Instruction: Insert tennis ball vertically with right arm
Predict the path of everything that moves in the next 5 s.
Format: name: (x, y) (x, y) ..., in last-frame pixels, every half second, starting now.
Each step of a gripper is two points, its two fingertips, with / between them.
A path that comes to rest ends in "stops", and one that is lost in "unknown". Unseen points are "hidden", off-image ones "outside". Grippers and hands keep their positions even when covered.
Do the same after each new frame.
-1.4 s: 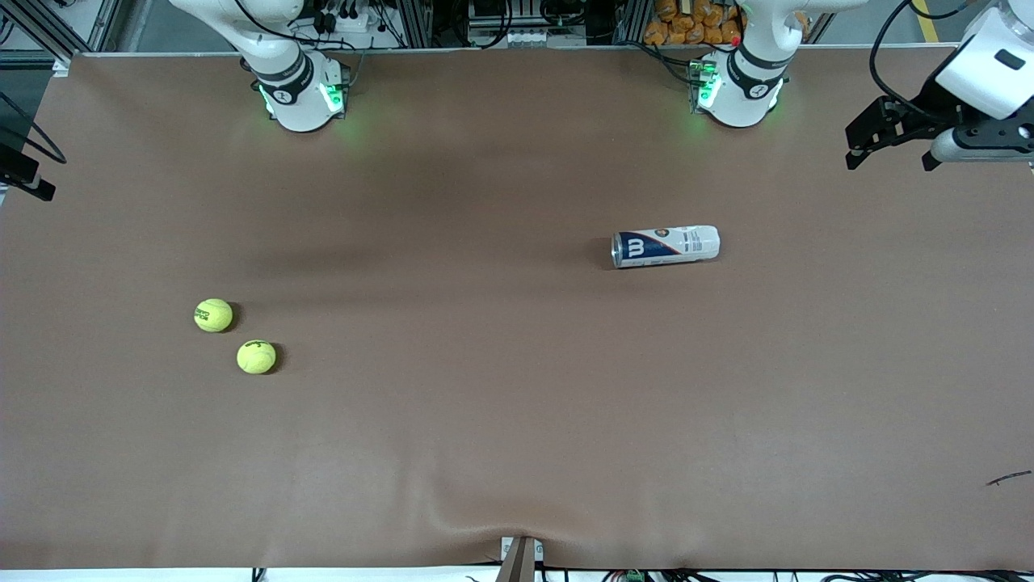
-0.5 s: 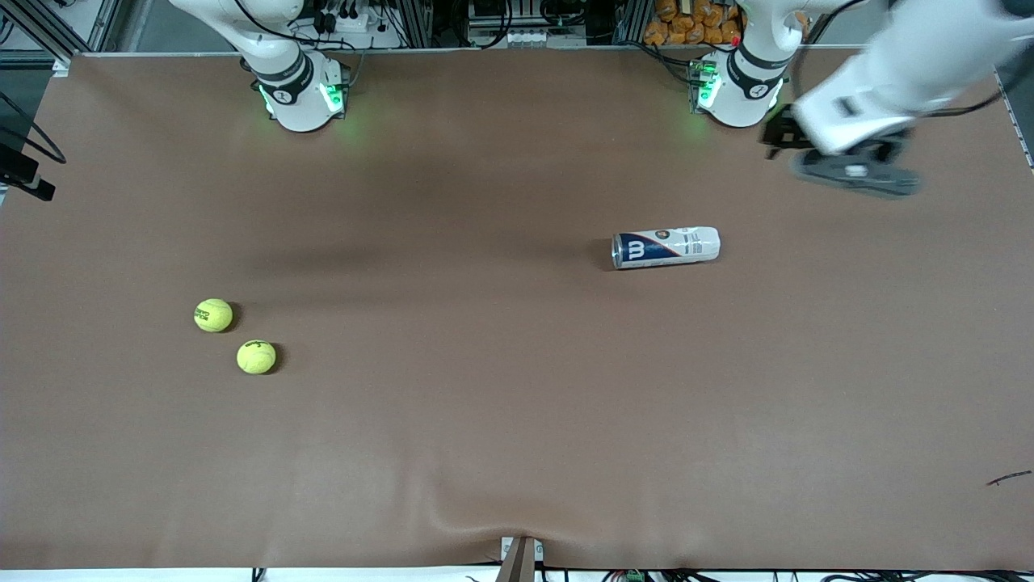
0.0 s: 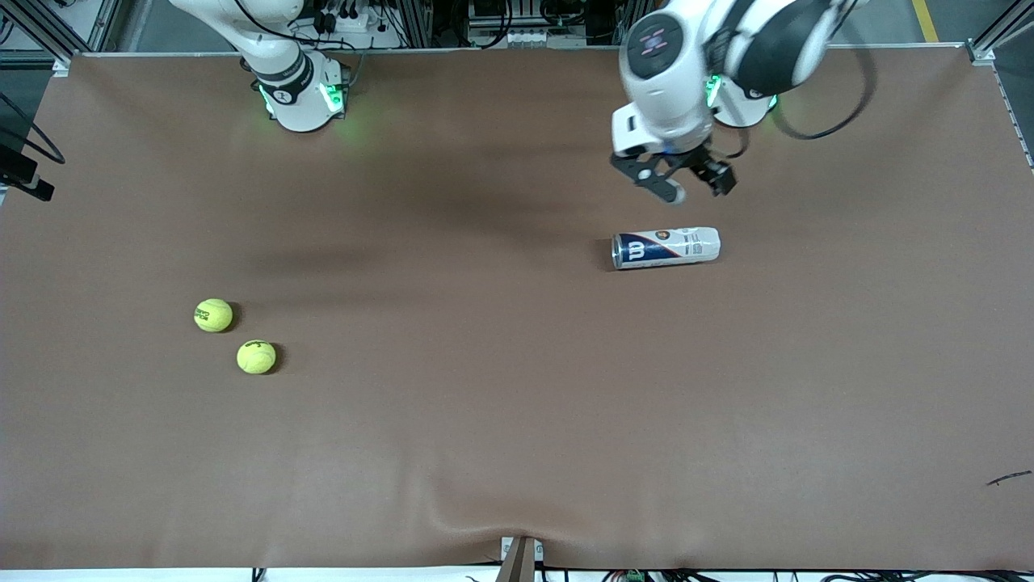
white and blue tennis ball can: (666, 247) (666, 247) (666, 247) (666, 247) (666, 247) (666, 247) (665, 249) (614, 258) (554, 270) (464, 290) (451, 299)
robot's left gripper: (675, 164)/(717, 190) (682, 196)/(701, 231) (681, 217)/(688, 255) (674, 220)/(680, 259) (670, 221)/(679, 258) (667, 225)/(676, 262) (669, 234)/(675, 262) (657, 243)/(663, 270) (545, 255)/(551, 282) (461, 286)/(473, 313) (429, 300)/(442, 328)
robot's right gripper: outside/(49, 195) outside/(49, 195) outside/(50, 195) outside/(50, 194) outside/(50, 194) outside/(53, 201) outside/(53, 201) outside/(60, 207) (48, 263)/(103, 263) (125, 321)/(175, 319) (186, 350)/(230, 348)

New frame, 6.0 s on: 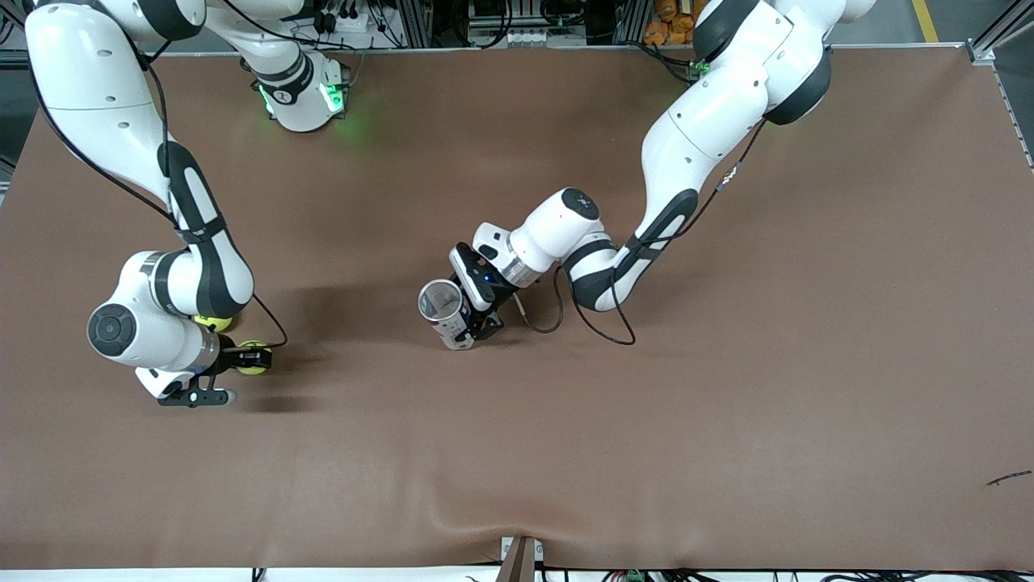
yellow tennis ball: (252, 357) (295, 344) (338, 331) (388, 312) (437, 293) (448, 304) (454, 319) (456, 323) stops
robot's right gripper: (236, 364)/(265, 363) (232, 355)/(261, 357) (306, 337)/(335, 349) (394, 298)/(423, 315) (418, 291)/(446, 309) (418, 283)/(459, 309) (331, 328)/(371, 355) (176, 342)/(221, 355) (178, 334)/(223, 340) (176, 313)/(217, 318) (194, 312)/(229, 316)

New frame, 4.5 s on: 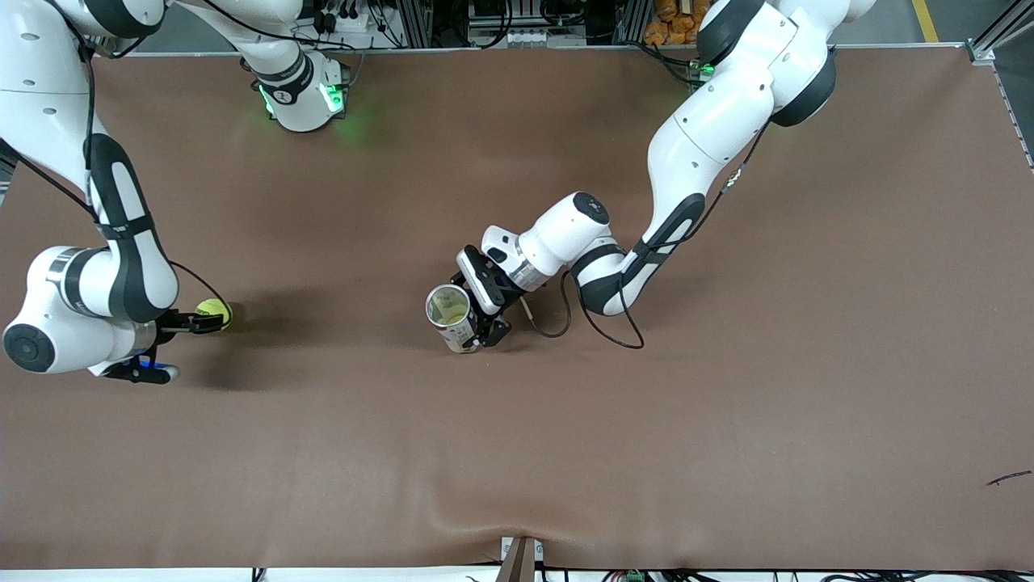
yellow tennis ball: (213, 315) (214, 315) (207, 316) (264, 320) (351, 304) (417, 300) (442, 308) (451, 316) stops
robot's right gripper: (176, 313)/(217, 318) (194, 312)/(230, 316) (190, 313)/(217, 317) (235, 319)/(263, 331) (341, 296)/(368, 316) (411, 288)/(435, 312) (431, 298)/(454, 323) (435, 292)/(468, 326) (379, 327)/(415, 358) (222, 366)/(263, 379) (76, 308)/(137, 309)

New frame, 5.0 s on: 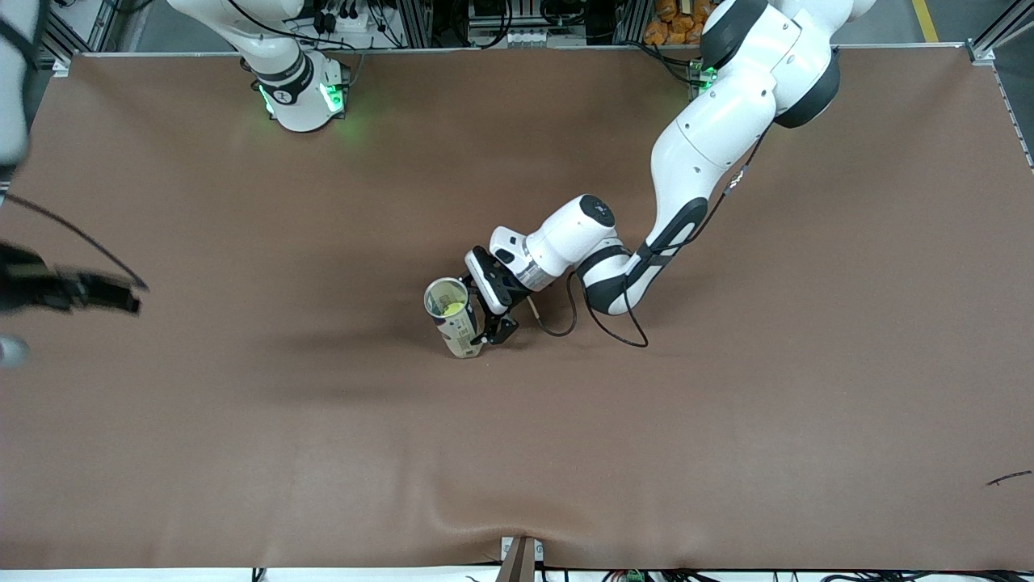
robot's left gripper: (452, 304)/(471, 342) (467, 312)/(486, 349) (497, 322)/(519, 357) (535, 344)/(565, 374) (580, 349)/(622, 373) (665, 337)/(721, 355) (784, 286)/(856, 293) (872, 213)/(943, 210) (874, 179)/(940, 175) (863, 172)/(929, 170) (875, 165)/(941, 162)
robot's right gripper: (73, 304)/(135, 305) outside/(61, 201) (39, 192)/(101, 195) (1, 184)/(74, 189) outside/(71, 192) stops

